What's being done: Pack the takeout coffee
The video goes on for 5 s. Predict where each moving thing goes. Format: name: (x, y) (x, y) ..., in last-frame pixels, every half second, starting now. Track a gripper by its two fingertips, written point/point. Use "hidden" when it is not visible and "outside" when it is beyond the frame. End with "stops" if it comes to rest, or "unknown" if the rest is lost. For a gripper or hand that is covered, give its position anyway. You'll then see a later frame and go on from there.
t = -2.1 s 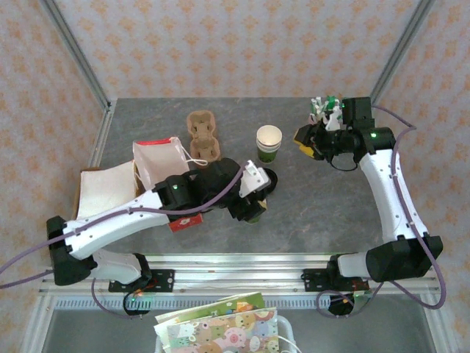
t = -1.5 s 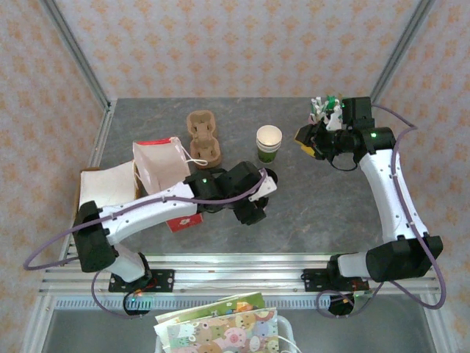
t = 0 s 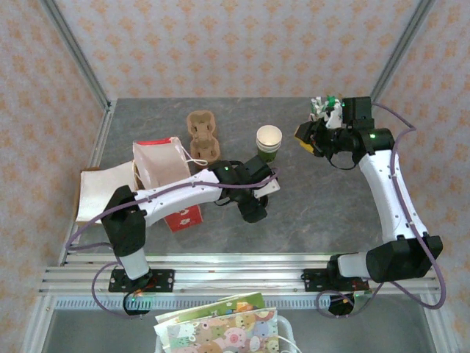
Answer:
robot's left gripper: (248, 192)/(259, 213) (246, 190)/(257, 212) (246, 190)/(257, 212) (246, 190)/(257, 214) (247, 191)/(258, 216) (246, 191)/(257, 216) (246, 185)/(257, 210) (214, 119)/(243, 141) (164, 129)/(194, 125) (166, 132)/(196, 129) (172, 133)/(201, 131)
robot's right gripper: (295, 136)/(301, 143) (295, 136)/(301, 143) (295, 136)/(301, 143) (295, 136)/(301, 143) (295, 136)/(301, 143) (295, 133)/(301, 140) (295, 134)/(302, 142) (268, 153)/(285, 157) (242, 192)/(264, 189) (247, 202)/(269, 197) (248, 198)/(268, 194)

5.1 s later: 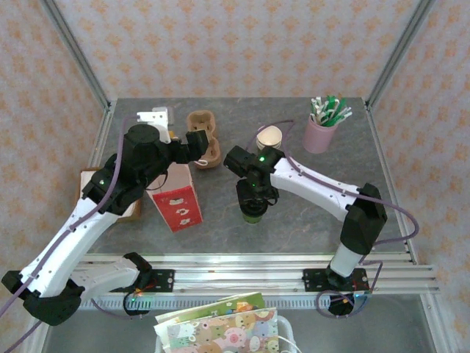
robot's left gripper: (173, 133)/(202, 132) (175, 132)/(204, 132) (178, 132)/(207, 132) (178, 132)/(207, 132) (178, 132)/(208, 132) (179, 131)/(208, 132) (179, 131)/(209, 132) (179, 128)/(208, 129) (171, 127)/(201, 131) (167, 133)/(197, 141) (171, 134)/(201, 143)
robot's right gripper: (247, 198)/(267, 195) (245, 198)/(267, 194) (243, 200)/(265, 195) (245, 202)/(265, 197) (244, 203)/(265, 198) (244, 203)/(265, 199) (243, 202)/(265, 197) (243, 198)/(265, 190) (249, 191)/(264, 172) (253, 202)/(258, 179) (251, 208)/(253, 186)

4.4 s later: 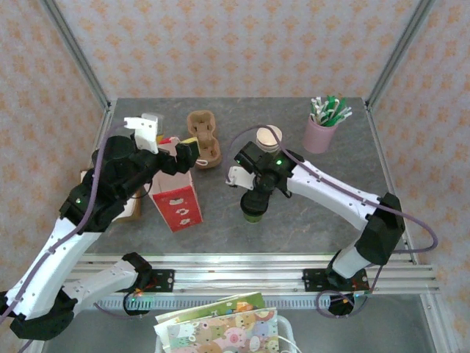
robot's left gripper: (164, 131)/(195, 139) (170, 133)/(200, 142) (171, 132)/(201, 142) (173, 133)/(203, 142) (173, 133)/(203, 142) (173, 133)/(203, 142) (173, 133)/(203, 142) (172, 129)/(202, 138) (172, 118)/(203, 129) (224, 132)/(248, 159) (253, 174)/(266, 209)
robot's right gripper: (253, 201)/(259, 178) (251, 208)/(254, 186) (249, 210)/(252, 187) (248, 211)/(251, 184) (250, 209)/(254, 182) (253, 209)/(257, 182) (254, 212)/(258, 185) (254, 208)/(259, 181) (250, 196)/(258, 168) (264, 147)/(295, 140) (302, 152)/(323, 167)

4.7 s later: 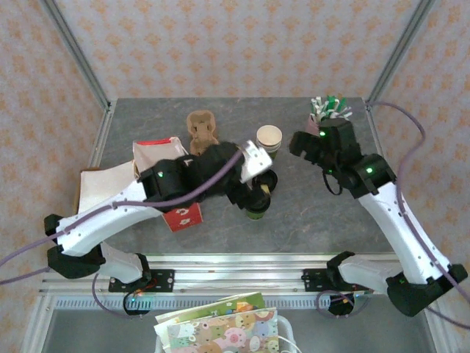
robot's left gripper: (244, 156)/(264, 185) (251, 172)/(265, 206) (210, 116)/(239, 127) (136, 125)/(161, 113) (144, 120)/(170, 109) (148, 119)/(173, 109) (148, 119)/(173, 109) (148, 118)/(174, 109) (149, 118)/(175, 109) stops
robot's right gripper: (297, 141)/(325, 150) (301, 154)/(322, 168) (272, 123)/(294, 133) (211, 140)/(229, 140) (213, 145)/(225, 144) (214, 147)/(223, 146) (213, 144)/(220, 143) (213, 148)/(220, 147) (214, 147)/(222, 145) stops

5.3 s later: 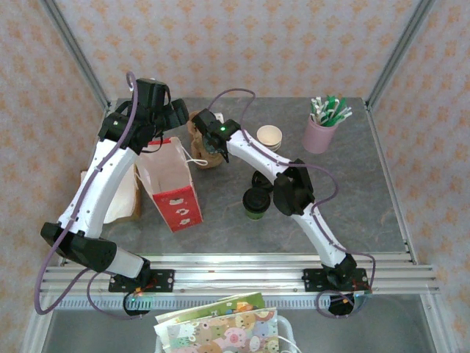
robot's right gripper: (215, 144)/(221, 143) (216, 144)/(220, 143) (217, 142)/(218, 142) (216, 138)/(217, 138) (214, 133)/(214, 133) (218, 134)/(218, 134) (214, 136)/(221, 134) (212, 137)/(223, 135) (213, 139)/(221, 137) (216, 140)/(218, 140) (215, 139)/(215, 139)

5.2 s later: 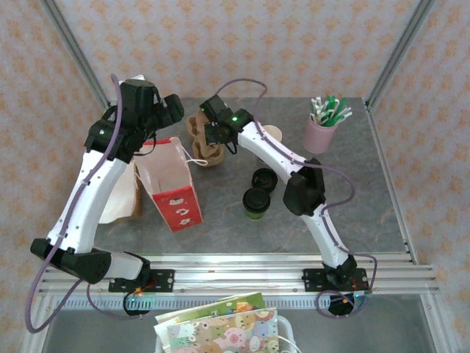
brown pulp cup carrier: (205, 132) (211, 104) (195, 104) (179, 119) (175, 132) (174, 141) (179, 148) (183, 154) (182, 158) (179, 155) (177, 157)
red paper bag: (169, 183) (169, 183) (169, 183) (169, 183) (169, 182) (170, 181) (166, 174) (164, 167) (166, 164) (172, 164) (172, 168)
robot's left gripper: (145, 115)/(173, 104) (128, 131)/(157, 116) (119, 173)/(145, 155) (123, 184)/(143, 168) (136, 177)/(147, 170) (142, 171)/(143, 170) (143, 162)/(143, 162) (142, 149)/(143, 149) (145, 150)/(145, 150) stops
robot's right gripper: (216, 135)/(216, 135) (223, 113)/(223, 113) (216, 107)/(216, 107) (195, 136)/(195, 136) (192, 139)/(193, 139) (191, 144)/(191, 144) (195, 158)/(196, 158) (201, 161)/(202, 161) (200, 163)/(200, 163) stops

